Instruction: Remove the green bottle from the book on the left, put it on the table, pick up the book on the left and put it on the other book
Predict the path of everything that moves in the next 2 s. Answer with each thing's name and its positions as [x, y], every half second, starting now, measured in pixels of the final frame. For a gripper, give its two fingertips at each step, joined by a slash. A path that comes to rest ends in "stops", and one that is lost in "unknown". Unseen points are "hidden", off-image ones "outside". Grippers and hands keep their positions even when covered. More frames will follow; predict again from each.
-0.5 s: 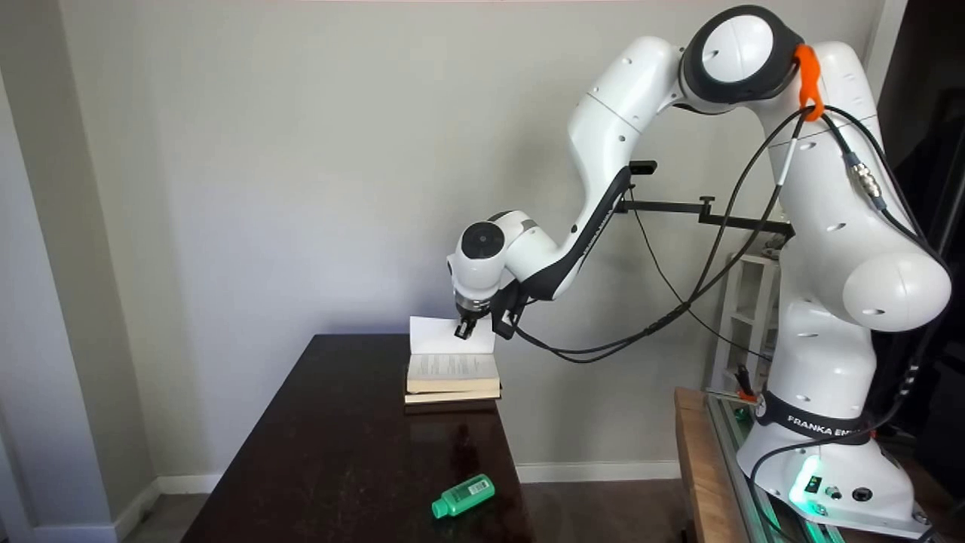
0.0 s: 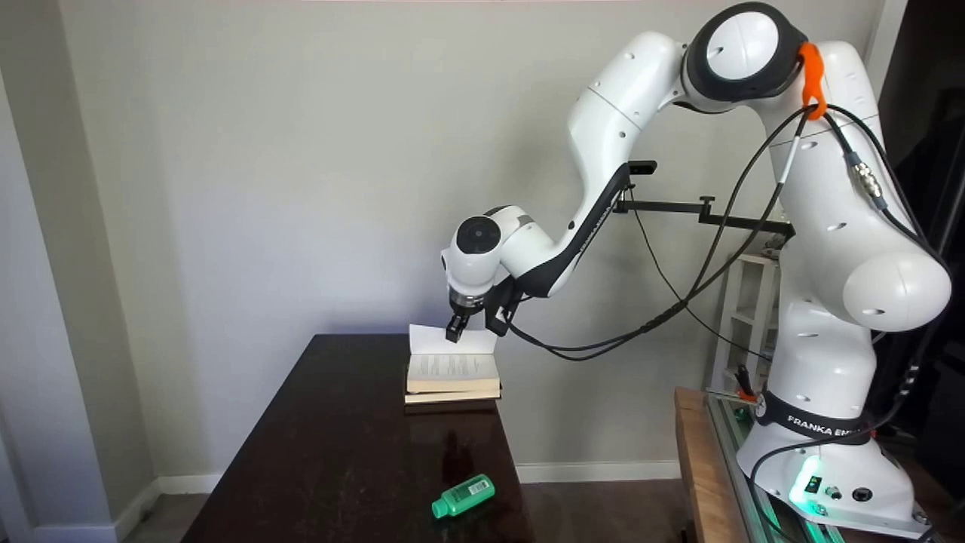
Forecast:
gripper: [468, 309]/[455, 336] [451, 311]/[434, 341] [447, 328]/[426, 351] [462, 333]/[442, 353] [488, 305]/[468, 325]

